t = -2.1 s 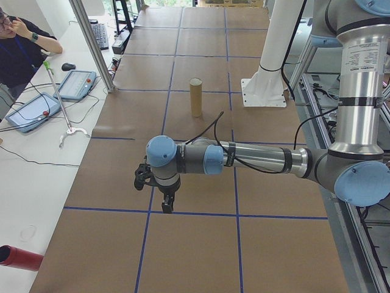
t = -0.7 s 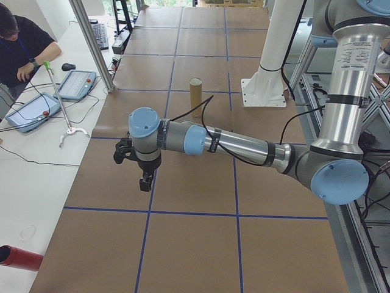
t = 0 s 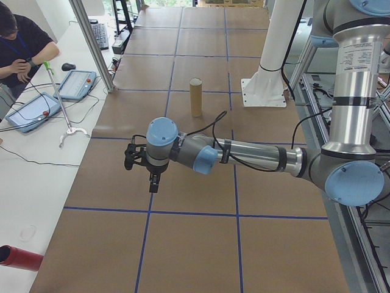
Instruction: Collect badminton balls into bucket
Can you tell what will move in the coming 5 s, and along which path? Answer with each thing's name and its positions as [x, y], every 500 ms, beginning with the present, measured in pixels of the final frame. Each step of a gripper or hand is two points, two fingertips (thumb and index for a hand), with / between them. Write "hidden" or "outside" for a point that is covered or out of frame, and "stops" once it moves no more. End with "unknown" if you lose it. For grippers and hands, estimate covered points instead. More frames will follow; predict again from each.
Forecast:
black two-finger gripper: [153, 193]/[155, 189] [169, 181]/[170, 177] [184, 170]/[186, 164] [200, 158]/[201, 152] [198, 150]/[200, 146] [196, 150]/[197, 145] [194, 150]/[194, 145] [191, 150]/[191, 144] [192, 150]/[192, 145] [193, 150]/[193, 146] [192, 141]/[192, 138]
human hand, bare wrist on the left: [25, 60]/[30, 65] [27, 62]/[32, 66] [29, 64]/[33, 67] [30, 65]/[35, 68] [30, 65]/[34, 68] [31, 63]/[36, 67] [32, 62]/[37, 66] stops

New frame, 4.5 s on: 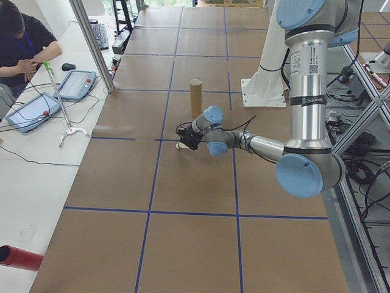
white feather shuttlecock: [185, 146] [185, 139] [186, 131] [186, 114] [188, 98] [196, 77] [195, 75] [195, 73] [195, 75] [195, 80] hidden
black two-finger gripper: [193, 150]/[193, 146] [192, 140]/[192, 137] [190, 130]/[191, 128] [187, 113]/[188, 110] [185, 95]/[186, 92] [193, 74]/[194, 72] [192, 72]/[193, 70] [192, 70]/[193, 68] [192, 72]/[193, 69] [193, 76]/[194, 72] [182, 85]/[184, 81]
human hand, with wristwatch on the right: [24, 73]/[26, 81] [24, 73]/[26, 81] [24, 73]/[26, 81] [24, 72]/[25, 81] [23, 69]/[24, 78] [21, 50]/[22, 58] [24, 55]/[25, 63] [26, 60]/[27, 69] [26, 61]/[26, 69] [23, 59]/[24, 66] [22, 58]/[22, 64]
human hand, bare wrist on the left: [33, 59]/[38, 63] [33, 59]/[38, 63] [32, 58]/[37, 62] [23, 46]/[33, 48] [21, 36]/[35, 37] [60, 43]/[66, 45] [61, 45]/[67, 46] [63, 46]/[69, 48] stops

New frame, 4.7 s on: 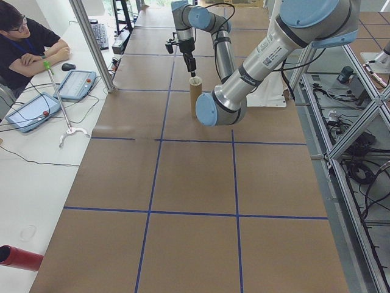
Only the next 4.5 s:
black two-finger gripper: [193, 77]/[194, 73] [176, 90]/[178, 85] [160, 103]/[162, 98] [143, 116]/[145, 111] [149, 166]/[151, 161] [160, 194]/[162, 189] [167, 208]/[169, 203] stops

